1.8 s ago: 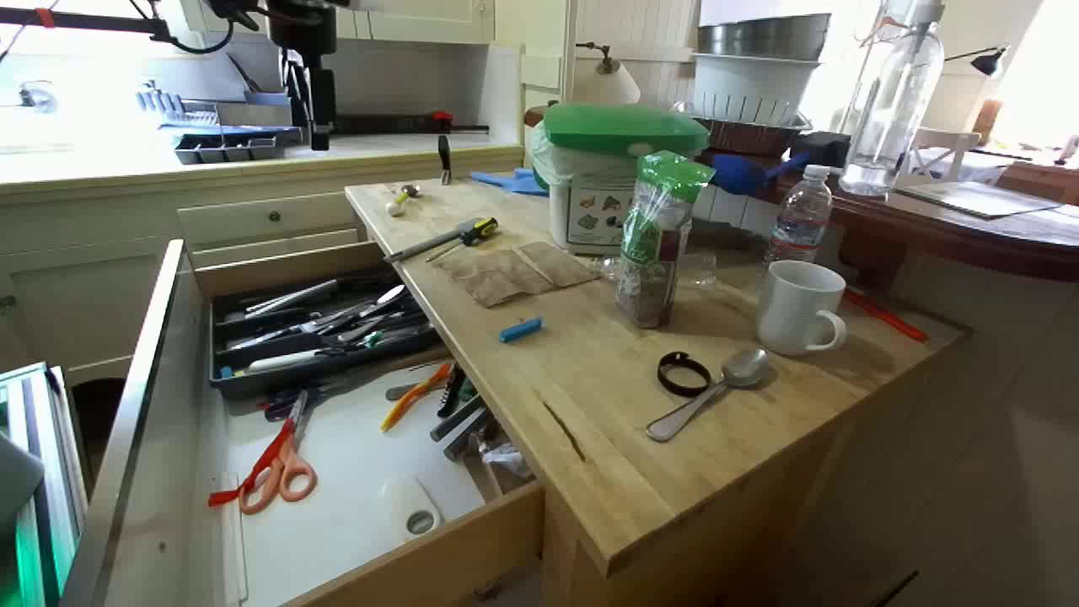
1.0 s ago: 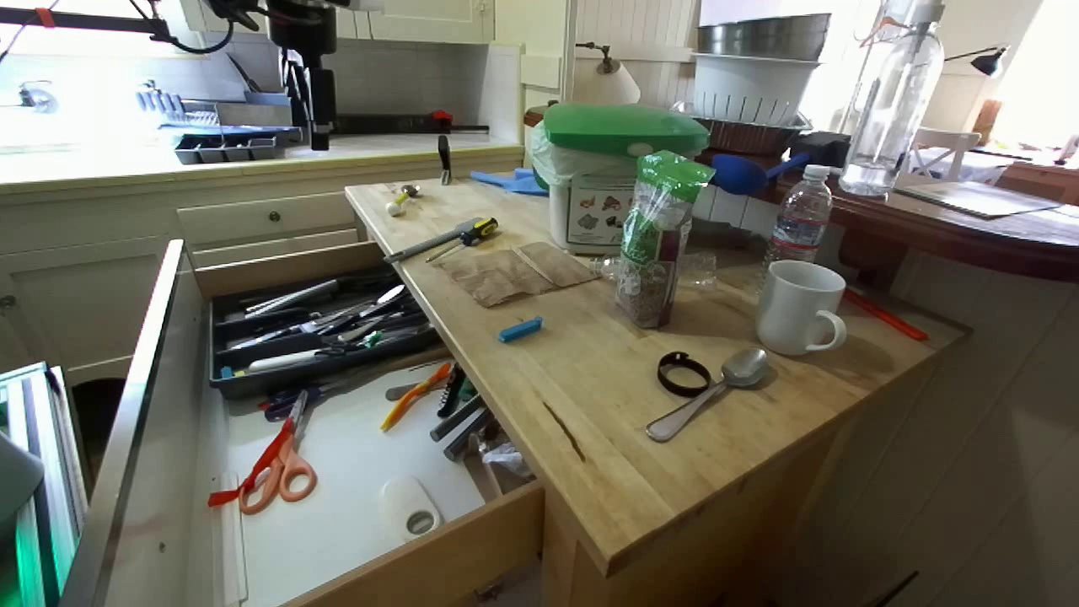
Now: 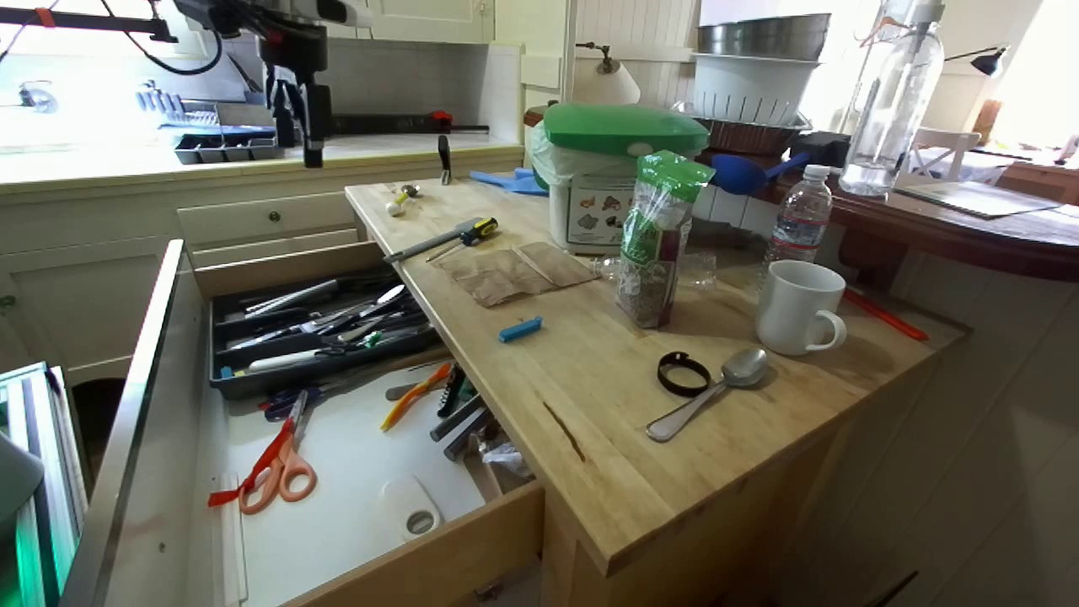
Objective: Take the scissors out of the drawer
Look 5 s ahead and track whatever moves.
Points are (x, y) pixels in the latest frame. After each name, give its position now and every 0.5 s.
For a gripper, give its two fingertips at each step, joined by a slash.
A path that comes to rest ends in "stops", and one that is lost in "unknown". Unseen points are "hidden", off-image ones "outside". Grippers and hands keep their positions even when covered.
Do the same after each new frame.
gripper: (314, 168)/(288, 151) (314, 221)/(266, 209) (339, 299)/(279, 282) (338, 311)/(275, 295) (333, 294)/(265, 287) (312, 302)/(245, 296) (275, 346)/(215, 328) (278, 348)/(218, 332) (299, 371)/(238, 361) (306, 416)/(250, 401) (301, 458)/(250, 438)

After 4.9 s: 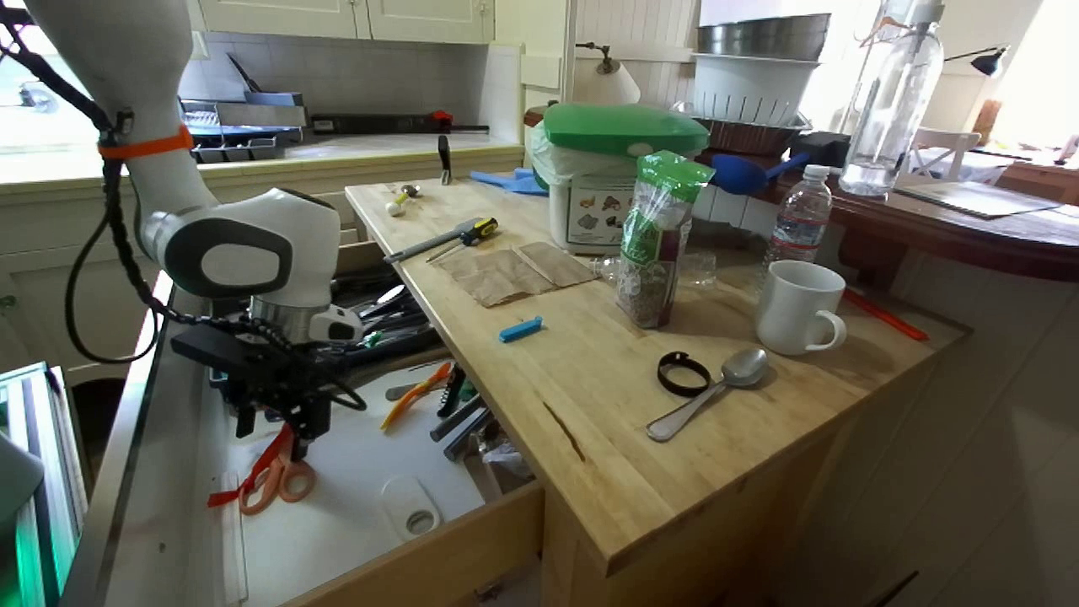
orange-handled scissors with red ribbon: (278, 462) (278, 464) (282, 466) (286, 469) (289, 463) (301, 412) (304, 342) (314, 265) (346, 221) (368, 222) (417, 248)
gripper: (299, 456)/(248, 435) (318, 454)/(266, 437) (328, 451)/(273, 443) (317, 454)/(292, 452) (317, 457)/(302, 455) (335, 395)/(323, 391) (330, 338)/(316, 335) (338, 256)/(321, 254) (384, 211)/(369, 208) (393, 216)/(379, 212) (445, 245)/(430, 243)

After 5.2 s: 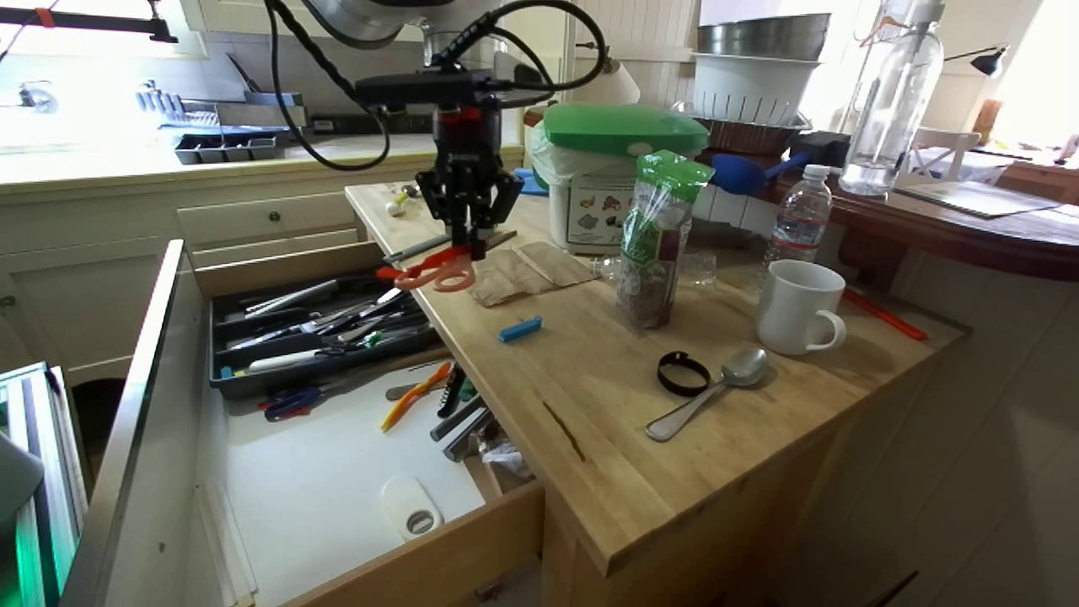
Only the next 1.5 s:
orange-handled scissors with red ribbon: (445, 265) (500, 281) (502, 281) (491, 283)
gripper: (479, 260)/(463, 259) (530, 275)/(516, 273) (529, 276)/(517, 272) (519, 286)/(505, 280)

